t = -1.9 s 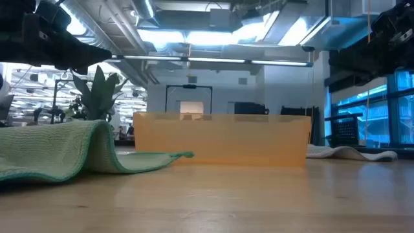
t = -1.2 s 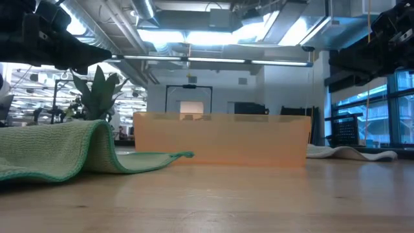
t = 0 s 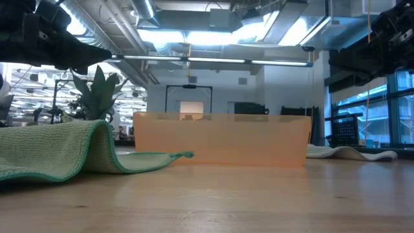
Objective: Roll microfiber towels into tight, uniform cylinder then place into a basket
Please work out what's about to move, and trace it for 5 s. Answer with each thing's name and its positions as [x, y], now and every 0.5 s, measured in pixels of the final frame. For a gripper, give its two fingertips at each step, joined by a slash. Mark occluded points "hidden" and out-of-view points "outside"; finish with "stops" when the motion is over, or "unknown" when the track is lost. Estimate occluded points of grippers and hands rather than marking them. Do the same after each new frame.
robot's left gripper: [110, 54]/[110, 54] outside outside [94, 59]/[94, 59] [83, 64]/[83, 64] [83, 64]/[83, 64] [70, 73]/[70, 73] [49, 86]/[52, 84] [39, 107]/[44, 106] [31, 122]/[38, 123] [23, 137]/[29, 140]
robot's right gripper: [329, 61]/[328, 61] [329, 61]/[328, 62] [329, 61]/[328, 61] [329, 61]/[328, 61] [329, 60]/[328, 61] [339, 38]/[338, 39] [339, 28]/[339, 28] [338, 30]/[337, 30] stops

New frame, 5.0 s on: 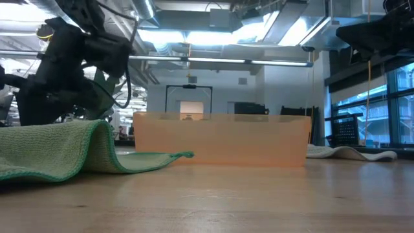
robot's left gripper: [23, 137]/[29, 140] [36, 149]/[42, 152] [38, 151]/[44, 154] [56, 146]/[61, 149] [80, 118]/[85, 120] [84, 90]/[87, 89] [61, 77]/[63, 74] [58, 68]/[59, 64] [52, 65]/[52, 60] [48, 62]/[47, 58] [51, 61]/[50, 57]
robot's right gripper: [336, 31]/[336, 31] [336, 31]/[336, 32] [335, 33]/[335, 33] [334, 34]/[334, 34] [334, 28]/[334, 28] [325, 10]/[325, 10] [280, 33]/[280, 33] [207, 56]/[207, 56] [126, 61]/[126, 62] [141, 84]/[141, 85] [177, 139]/[178, 138]

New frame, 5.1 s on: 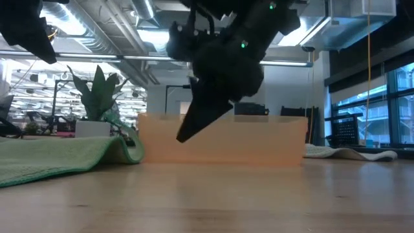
green microfiber towel: [60, 157] [62, 158] [62, 158] [62, 158] [62, 158] [62, 158] [62, 158] [63, 159] [67, 164] [78, 169] [91, 174]
white microfiber towel: [340, 153] [334, 152] [327, 152] [319, 151] stops
robot's right gripper: [181, 142]/[181, 141] [200, 149]/[201, 148] [246, 157]/[245, 155] [239, 149]/[239, 147] [171, 117]/[172, 117] [162, 116]/[163, 117] [146, 106]/[149, 107] [136, 155]/[140, 153] [176, 176]/[177, 172] [220, 183]/[219, 180] [244, 145]/[242, 143]

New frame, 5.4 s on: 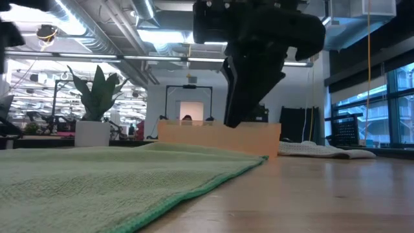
robot's right gripper: [232, 128]/[229, 127] [232, 120]/[227, 121] [228, 107]/[220, 111] [205, 62]/[199, 70] [206, 63]/[200, 71] [206, 63]/[200, 71] [205, 63]/[200, 71] [203, 63]/[198, 70] [203, 62]/[198, 70] [204, 63]/[199, 71] [241, 85]/[233, 90]

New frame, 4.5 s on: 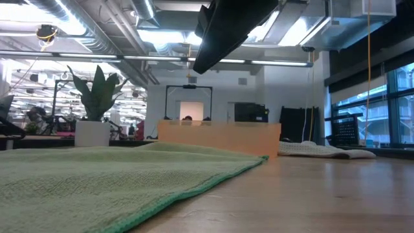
green microfiber towel: [102, 179] [102, 179] [94, 166] [118, 152] [127, 147] [127, 148] [127, 148] [128, 147] [132, 145] [137, 143] [140, 142]
robot's left gripper: outside outside [83, 103]/[83, 103] [115, 101]/[115, 101] [117, 104]/[117, 104] [118, 105]/[118, 105] [117, 104]/[117, 104] [118, 105]/[118, 105] [113, 106]/[113, 106] [112, 101]/[112, 101] [116, 101]/[116, 101]
robot's right gripper: [204, 63]/[199, 71] [241, 85]/[233, 90] [272, 97]/[262, 101] [284, 101]/[273, 104] [261, 106]/[252, 108] [242, 131]/[229, 131] [234, 169]/[225, 162] [227, 175]/[221, 168] [225, 165]/[224, 165] [241, 137]/[241, 137] [257, 139]/[257, 139]

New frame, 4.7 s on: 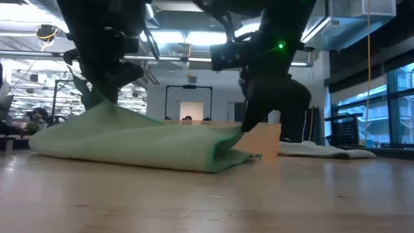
green microfiber towel: [138, 142] [141, 142] [142, 143] [145, 146] [149, 148] [148, 148] [140, 151] [103, 159] [103, 160] [102, 161] [101, 162]
robot's left gripper: [113, 101]/[113, 101] [117, 102]/[117, 102] [116, 103]/[116, 103] [111, 106]/[114, 108] [108, 107]/[111, 109] [102, 127]/[105, 129] [88, 153]/[89, 157] [46, 153]/[41, 158] [52, 131]/[47, 135] [42, 111]/[38, 113] [17, 109]/[14, 111]
robot's right gripper: [246, 131]/[246, 131] [259, 141]/[259, 141] [259, 146]/[257, 138] [260, 148]/[256, 137] [248, 124]/[248, 116] [220, 143]/[219, 140] [237, 165]/[232, 162] [243, 161]/[230, 162] [201, 138]/[199, 135] [202, 145]/[205, 138] [221, 167]/[222, 160]

